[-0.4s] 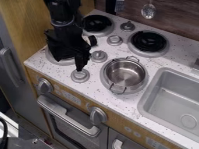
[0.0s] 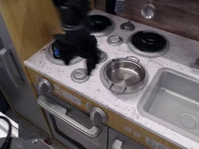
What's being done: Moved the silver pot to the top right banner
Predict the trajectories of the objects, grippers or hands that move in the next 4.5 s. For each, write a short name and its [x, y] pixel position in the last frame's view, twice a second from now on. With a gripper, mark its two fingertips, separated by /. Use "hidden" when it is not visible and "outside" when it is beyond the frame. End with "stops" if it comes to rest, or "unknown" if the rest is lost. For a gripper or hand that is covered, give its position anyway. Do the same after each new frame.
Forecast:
silver pot: [125, 75] [125, 75] [125, 75] [125, 75] [123, 75] [132, 65] [149, 51] [157, 42] [152, 41] [150, 41]
black robot gripper: [67, 64]/[89, 74] [89, 71]/[111, 81] [112, 77]/[132, 88] [130, 83]/[147, 93] [131, 85]/[138, 90] [140, 77]/[143, 81] [156, 64]/[158, 67] [162, 55]/[164, 57] [155, 53]/[160, 57] [149, 44]/[160, 53]

